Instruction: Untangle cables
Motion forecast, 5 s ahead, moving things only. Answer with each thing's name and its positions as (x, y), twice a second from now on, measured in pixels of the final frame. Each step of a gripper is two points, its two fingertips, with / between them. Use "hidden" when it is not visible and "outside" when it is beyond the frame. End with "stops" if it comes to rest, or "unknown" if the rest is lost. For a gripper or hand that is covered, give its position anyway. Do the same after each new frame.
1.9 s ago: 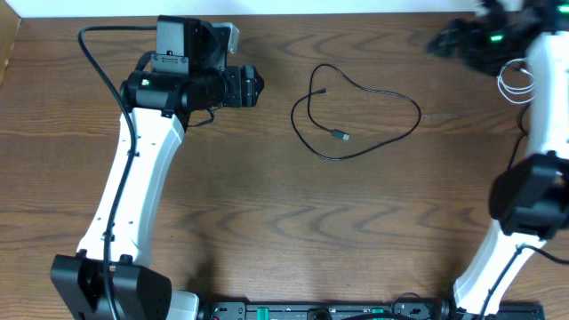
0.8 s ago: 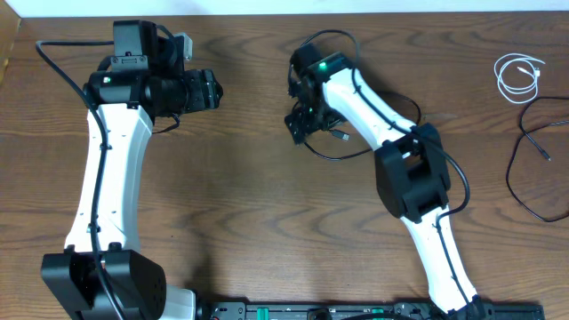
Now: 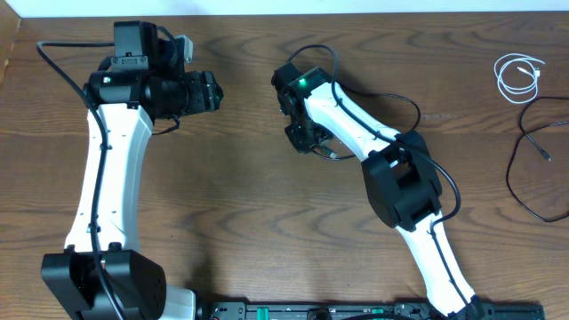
black USB cable: (353, 114) (373, 118) (402, 117) (430, 116) (430, 116) (430, 116) (430, 116) (430, 116) (426, 107) (471, 76) (549, 195)
robot's right gripper: (309, 149)/(315, 145) (321, 140)/(321, 140) (465, 41)/(465, 41) outside (563, 77)/outside (494, 87)/(512, 94) (458, 76)/(476, 80) (441, 93)/(454, 96) (443, 103)/(443, 103) outside outside

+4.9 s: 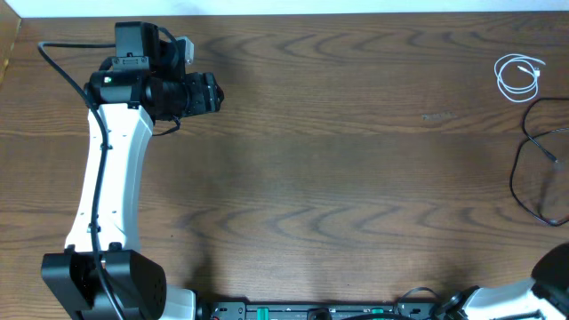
black USB cable: (553, 194) (535, 199) (532, 181) (530, 167) (529, 164) stops
robot's left gripper: (190, 97)/(221, 93) (190, 97)/(221, 93) (185, 98)/(227, 92) (186, 98)/(227, 92) (186, 98)/(227, 92) (186, 98)/(227, 92) (186, 98)/(227, 92) (186, 98)/(227, 92) (186, 98)/(227, 92) (169, 96)/(213, 90) (153, 88)/(205, 91)
robot's right gripper: outside outside (533, 66)/(560, 81) (474, 81)/(537, 85) (493, 138)/(567, 133) (478, 162)/(547, 161) (442, 169)/(495, 168) (430, 178)/(479, 177) stops

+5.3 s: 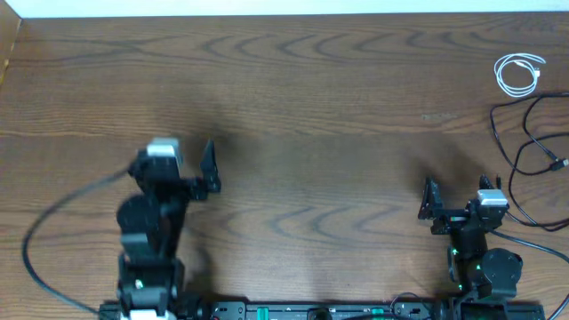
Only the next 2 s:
robot's left gripper: (160, 141)/(210, 145) (171, 177)/(218, 182) (164, 182)/(212, 184) stops

